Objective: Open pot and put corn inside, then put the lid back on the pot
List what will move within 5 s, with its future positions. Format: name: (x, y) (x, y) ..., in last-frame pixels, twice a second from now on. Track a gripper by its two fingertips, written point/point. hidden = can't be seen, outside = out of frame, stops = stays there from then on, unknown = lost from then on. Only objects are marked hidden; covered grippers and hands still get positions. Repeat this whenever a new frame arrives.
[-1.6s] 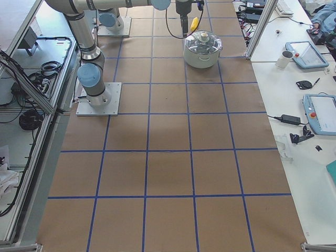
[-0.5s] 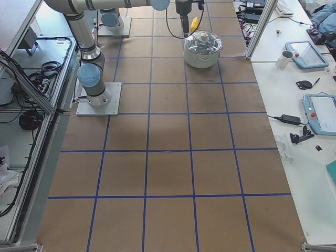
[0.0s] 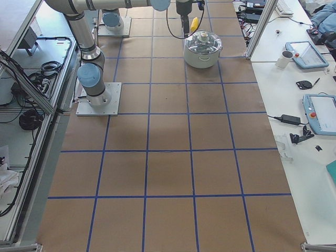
glass pot lid: (203, 42) (203, 42) (203, 42) (203, 42) (203, 42) (203, 42) (203, 42) (203, 42) (203, 42) (202, 40) (199, 36)
robot's left gripper: outside/(186, 1) (199, 7)/(190, 10) (202, 15)/(192, 17) (202, 18)/(192, 20) (202, 22)/(191, 23) (200, 24)/(190, 25) (198, 25)/(192, 26) (199, 19)/(194, 19) (198, 10)/(194, 11) (199, 10)/(195, 11) (201, 14)/(197, 15)
robot's right gripper: (185, 29)/(187, 39) (186, 29)/(188, 39) (186, 29)/(188, 39) (191, 29)/(193, 39) (207, 31)/(209, 40) (207, 31)/(208, 40) (206, 34)/(206, 42) (205, 35)/(206, 43) (204, 37)/(205, 42) (206, 34)/(207, 38) (203, 27)/(205, 31)

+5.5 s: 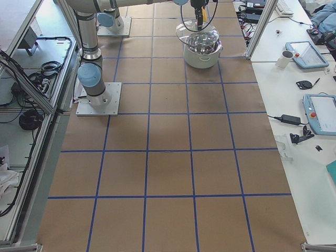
glass pot lid: (197, 33) (190, 36) (184, 38) (185, 38) (186, 38) (190, 38) (196, 38) (202, 38) (202, 39) stops
yellow corn cob: (204, 14) (204, 27) (203, 37) (202, 42) (200, 47) stops
robot's left gripper: (204, 16)/(200, 17) (206, 28)/(202, 30) (205, 39)/(201, 41) (205, 41)/(200, 44) (209, 33)/(197, 39) (206, 17)/(196, 24) (203, 1)/(197, 7) outside/(191, 1) outside outside outside
robot's right gripper: (196, 26)/(197, 31) (189, 29)/(191, 34) (186, 31)/(187, 36) (185, 31)/(187, 36) (186, 31)/(187, 36) (195, 30)/(197, 34) (203, 29)/(205, 34) (204, 32)/(205, 37) (204, 35)/(206, 39) stops

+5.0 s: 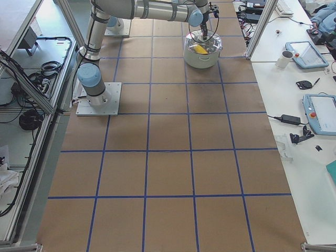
robot's right gripper: (204, 37)/(205, 41) (204, 36)/(205, 40) (204, 37)/(206, 41) (204, 37)/(205, 42) (205, 37)/(206, 41) (204, 37)/(206, 42) (204, 38)/(205, 42) (204, 37)/(205, 42) (204, 36)/(205, 42) (200, 29)/(203, 37) (188, 28)/(190, 37)

